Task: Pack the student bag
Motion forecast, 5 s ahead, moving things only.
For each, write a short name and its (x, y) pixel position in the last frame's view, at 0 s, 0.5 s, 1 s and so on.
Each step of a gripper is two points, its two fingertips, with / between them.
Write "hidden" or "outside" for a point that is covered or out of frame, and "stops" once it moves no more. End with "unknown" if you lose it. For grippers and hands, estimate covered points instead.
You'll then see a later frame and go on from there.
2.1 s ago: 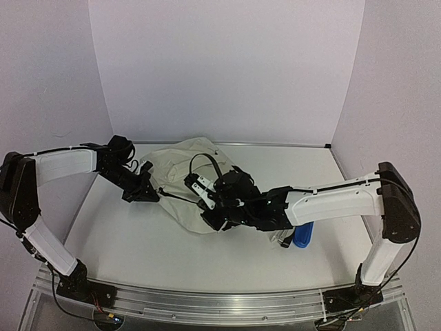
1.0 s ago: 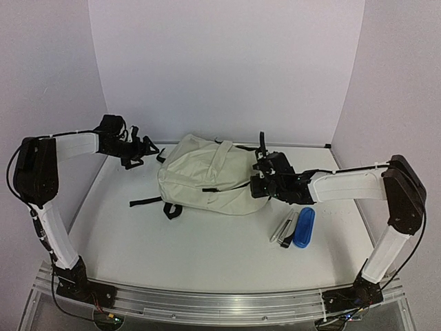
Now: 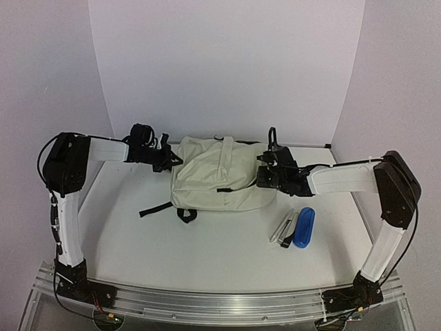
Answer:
cream backpack: (222, 175) (216, 191) (219, 209) (219, 209) (219, 209) (218, 211) (206, 209) stops
left gripper: (183, 161)/(182, 163) (176, 189)/(175, 192) (180, 196)/(173, 201) (184, 169)/(166, 176) (195, 179)/(181, 180) (184, 185)/(180, 187) (167, 203)/(161, 207) (172, 186)/(161, 193) (176, 188)/(170, 191) stops
right gripper: (257, 179)/(258, 182) (245, 164)/(246, 167) (233, 151)/(237, 156) (232, 147)/(243, 158) (255, 176)/(262, 184) (265, 189)/(268, 193) (238, 171)/(241, 174) (233, 164)/(241, 173) (241, 160)/(250, 171) (241, 161)/(251, 172) (242, 163)/(251, 174)

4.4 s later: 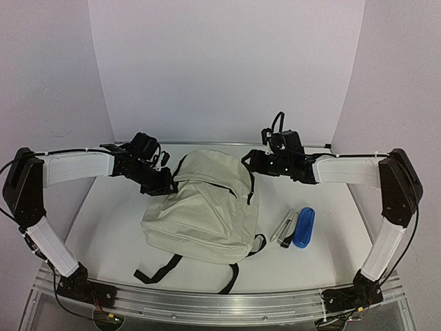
left gripper: (178, 190)/(175, 192) (174, 191)/(172, 193) (176, 186)/(174, 189) (174, 185)/(172, 188) (176, 188)/(174, 191) (177, 186)/(175, 188) (178, 185)/(176, 188) (181, 187)/(178, 190) (177, 179)/(165, 185) (176, 190)/(165, 194) (176, 185)/(170, 188)
right gripper: (241, 161)/(251, 171) (242, 163)/(251, 174) (242, 165)/(251, 176) (204, 157)/(220, 170) (182, 179)/(194, 188) (175, 178)/(183, 188) (175, 179)/(181, 187) (176, 180)/(179, 184) (178, 181)/(180, 183) (179, 180)/(182, 182) (195, 182)/(197, 185)

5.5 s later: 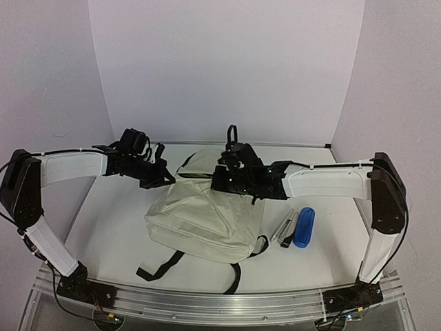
cream backpack: (207, 207) (203, 199) (208, 195) (211, 194) stops
left gripper: (176, 181)/(174, 183) (174, 171)/(172, 173) (184, 161)/(183, 164) (164, 145)/(153, 153) (157, 159)/(143, 173) (161, 180)/(154, 190) (164, 176)/(160, 180) (163, 164)/(160, 168) (156, 154)/(150, 161) (145, 154)/(134, 164) (157, 158)/(144, 167)
right gripper: (212, 185)/(213, 188) (228, 190)/(229, 193) (234, 195)/(236, 198) (239, 197)/(240, 200) (240, 198)/(241, 201) (238, 198)/(240, 201) (235, 200)/(236, 202) (228, 203)/(230, 206) (221, 197)/(225, 204) (216, 190)/(222, 197) (218, 185)/(223, 191)

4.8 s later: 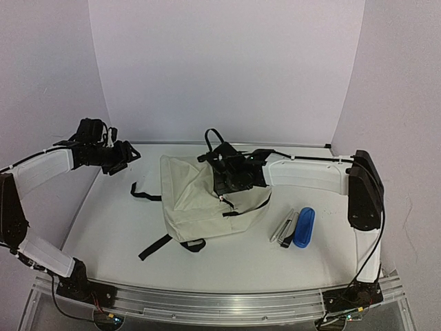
cream backpack: (212, 195) (213, 195) (214, 194) (214, 194) (214, 194) (214, 194) (214, 194) (214, 194) (213, 194) (207, 193) (196, 192)
left gripper: (141, 156)/(127, 166) (187, 162)/(175, 169) (214, 173)/(203, 174) (217, 182)/(207, 180) (218, 186)/(209, 183) (221, 186)/(212, 183) (219, 188)/(211, 185) (215, 189)/(210, 187) (201, 180)/(198, 180) (185, 167)/(183, 169) (175, 162)/(173, 164)
right gripper: (214, 189)/(220, 195) (225, 179)/(228, 183) (229, 173)/(230, 175) (228, 172)/(229, 174) (228, 172)/(229, 174) (228, 172)/(229, 174) (228, 172)/(229, 174) (228, 172)/(230, 175) (229, 172)/(231, 175) (233, 166)/(241, 172) (269, 187)/(287, 196)

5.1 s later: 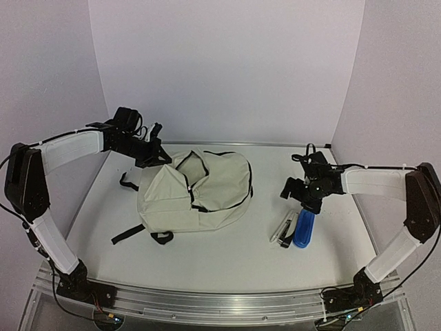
blue pencil case: (304, 228) (304, 228) (305, 228) (301, 204) (264, 166) (206, 163) (197, 167) (194, 173) stops
right gripper: (281, 196)/(302, 205) (291, 205)/(310, 213) (299, 213)/(315, 219) (295, 187)/(311, 195) (255, 144)/(273, 156) (198, 144)/(214, 156) (192, 151)/(207, 162) (186, 162)/(203, 171) (200, 148)/(208, 157) (198, 151)/(208, 159) (194, 156)/(206, 165)

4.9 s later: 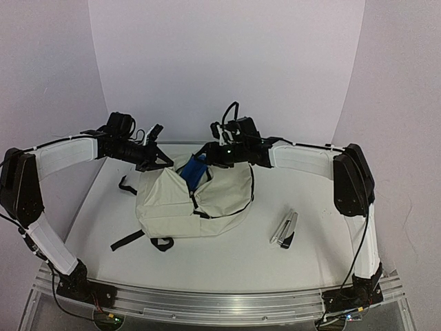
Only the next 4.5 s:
blue pencil case: (192, 174) (191, 175) (186, 179) (184, 181) (184, 182) (180, 183) (176, 184) (174, 184) stops
right gripper: (195, 156)/(207, 164) (193, 158)/(204, 166) (187, 165)/(198, 172) (185, 172)/(195, 180) (185, 178)/(195, 187) (179, 179)/(187, 188) (176, 177)/(183, 187) (182, 176)/(192, 185) (180, 181)/(188, 190) (174, 177)/(180, 186)

